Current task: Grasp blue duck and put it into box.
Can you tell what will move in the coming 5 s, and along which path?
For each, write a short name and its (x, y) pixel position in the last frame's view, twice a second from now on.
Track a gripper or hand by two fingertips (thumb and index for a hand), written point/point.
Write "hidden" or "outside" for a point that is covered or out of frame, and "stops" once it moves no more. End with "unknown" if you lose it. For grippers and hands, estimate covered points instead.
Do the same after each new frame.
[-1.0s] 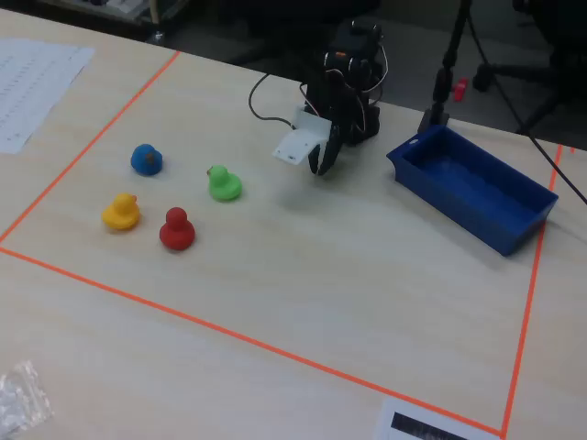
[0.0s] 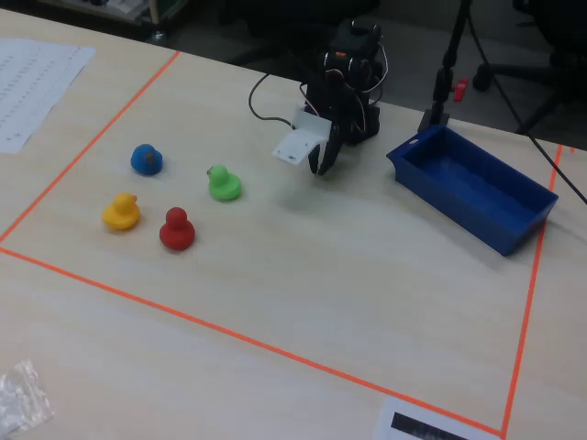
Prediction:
blue rubber duck: (147, 160) (147, 160) (147, 160) (147, 160) (147, 160) (147, 160) (147, 160) (147, 160) (145, 159) (155, 152) (228, 127)
black robot gripper: (315, 173)/(320, 175) (315, 173)/(320, 175) (311, 171)/(318, 174) (263, 136)/(273, 145) (136, 37)/(132, 51) (128, 96)/(119, 115) (146, 131)/(141, 151) (143, 136)/(139, 157) (142, 143)/(138, 162) (155, 139)/(149, 152) (227, 115)/(224, 127)
human hand on the left: outside outside outside outside outside (89, 15)/(82, 25) (99, 14)/(92, 25) (115, 13)/(107, 25) (114, 11)/(109, 26) (109, 12)/(104, 26) (107, 14)/(104, 26)
human hand on the right: outside outside outside outside outside (575, 160)/(583, 172) (579, 187)/(585, 201) (573, 192)/(583, 207) (573, 202)/(583, 215) (579, 203)/(585, 215) outside

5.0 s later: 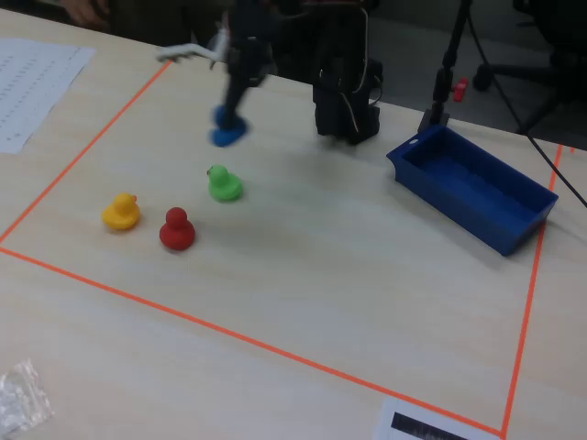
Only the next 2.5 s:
blue rubber duck: (228, 127) hidden hidden (448, 167) (448, 175) (449, 172)
black robot gripper: (227, 115)/(224, 127) (435, 156)/(449, 164) (435, 170)/(453, 179) (372, 171)/(391, 177) (312, 175)/(319, 176) (313, 173)/(319, 175)
human hand on the left: (107, 14)/(104, 26) (111, 14)/(108, 27) (116, 14)/(112, 27) (112, 14)/(109, 27) (114, 15)/(113, 29) (120, 15)/(121, 29)

